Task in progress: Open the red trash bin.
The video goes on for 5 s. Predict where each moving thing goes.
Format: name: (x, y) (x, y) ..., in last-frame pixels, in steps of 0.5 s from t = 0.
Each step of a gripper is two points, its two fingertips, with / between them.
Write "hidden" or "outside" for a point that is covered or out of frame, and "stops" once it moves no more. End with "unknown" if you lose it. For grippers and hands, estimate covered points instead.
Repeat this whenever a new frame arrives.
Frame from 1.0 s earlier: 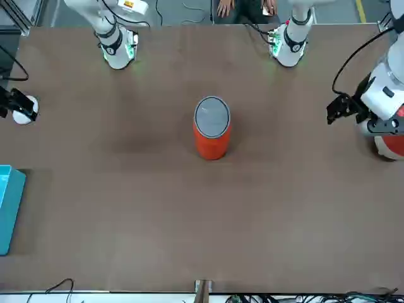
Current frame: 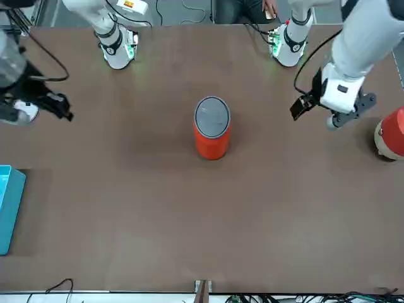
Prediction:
left gripper: (21, 120)/(25, 121) (79, 114)/(82, 115) (137, 109)/(140, 110) (195, 104)/(198, 105) (196, 109)/(200, 111) (198, 116)/(201, 117) (198, 118)/(201, 119) (198, 118)/(201, 119) (191, 121)/(194, 122) (145, 118)/(148, 119) (57, 116)/(61, 117)
right gripper: (330, 128)/(333, 126) (307, 121)/(310, 119) (284, 114)/(287, 112) (261, 107)/(264, 105) (259, 117)/(262, 115) (258, 125)/(261, 123) (257, 125)/(260, 123) (257, 125)/(260, 123) (257, 125)/(260, 123) (263, 126)/(266, 124) (297, 130)/(300, 128)

